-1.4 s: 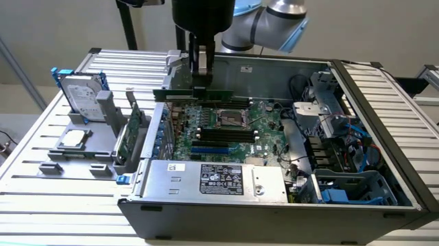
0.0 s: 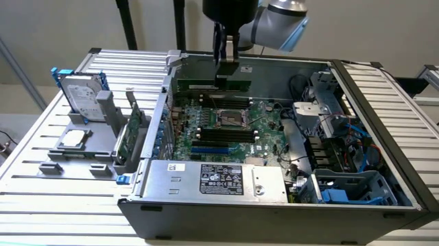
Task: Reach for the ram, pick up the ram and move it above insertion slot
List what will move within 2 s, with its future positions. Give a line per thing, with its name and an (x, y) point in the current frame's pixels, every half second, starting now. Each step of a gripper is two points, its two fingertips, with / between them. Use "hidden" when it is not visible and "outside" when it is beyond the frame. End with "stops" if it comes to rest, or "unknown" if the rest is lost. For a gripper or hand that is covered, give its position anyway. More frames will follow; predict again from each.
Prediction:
green RAM stick: (214, 86) (220, 85) (226, 84) (228, 83) (230, 83)
gripper: (223, 84)/(223, 85) (229, 82)/(229, 83) (235, 82)/(235, 83) stops

